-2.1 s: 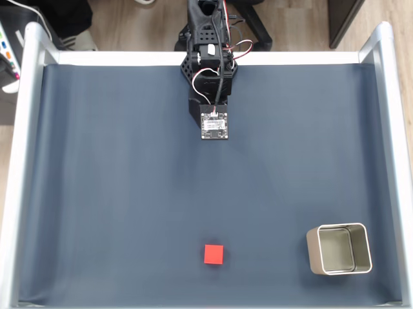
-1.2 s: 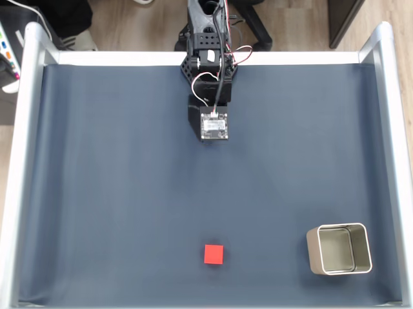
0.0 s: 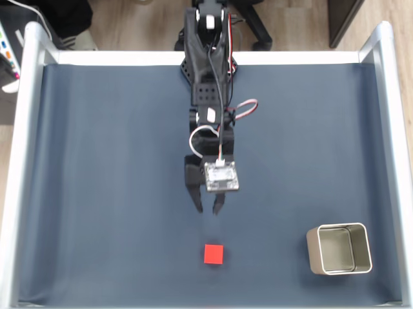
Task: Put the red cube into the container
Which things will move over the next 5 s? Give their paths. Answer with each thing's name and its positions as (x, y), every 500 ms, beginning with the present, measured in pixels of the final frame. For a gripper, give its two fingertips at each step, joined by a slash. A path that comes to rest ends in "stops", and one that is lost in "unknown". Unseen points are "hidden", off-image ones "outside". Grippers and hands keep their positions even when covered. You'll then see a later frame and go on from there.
red cube: (214, 254) (214, 254) (214, 255) (217, 258) (206, 263) stops
gripper: (204, 213)/(212, 213) (196, 229)/(219, 229) (196, 243)/(220, 243) (201, 249)/(226, 249) (200, 250)/(225, 250) (189, 251)/(215, 252) (189, 252)/(215, 252) (189, 256)/(217, 253) (192, 261)/(219, 258) (193, 266)/(220, 262) (193, 266)/(212, 264)

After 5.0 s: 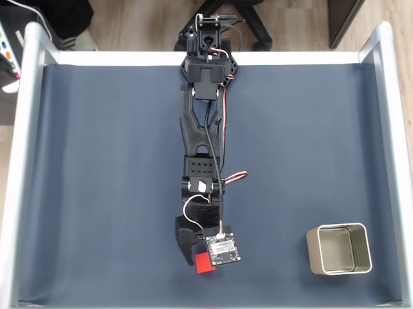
red cube: (205, 263) (202, 263) (203, 260) (247, 251) (315, 247) (346, 248) (353, 248) (353, 249) (352, 249) (341, 254) (332, 258)
gripper: (193, 266)/(213, 264) (193, 266)/(207, 265) (195, 262)/(208, 262) (235, 254)/(249, 252) (311, 251)/(325, 245) (336, 251)/(348, 244) (340, 251)/(352, 244) (339, 252)/(351, 245) (339, 252)/(353, 244) (336, 254)/(354, 244) (334, 255)/(346, 249)

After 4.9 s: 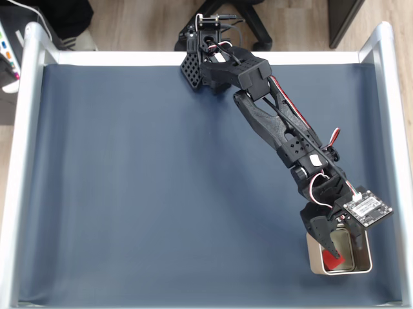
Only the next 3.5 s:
gripper: (335, 254)/(351, 246) (294, 256)/(294, 256) (222, 208)/(222, 208) (208, 162)/(208, 162) (205, 147)/(205, 147) (207, 129)/(207, 129) stops

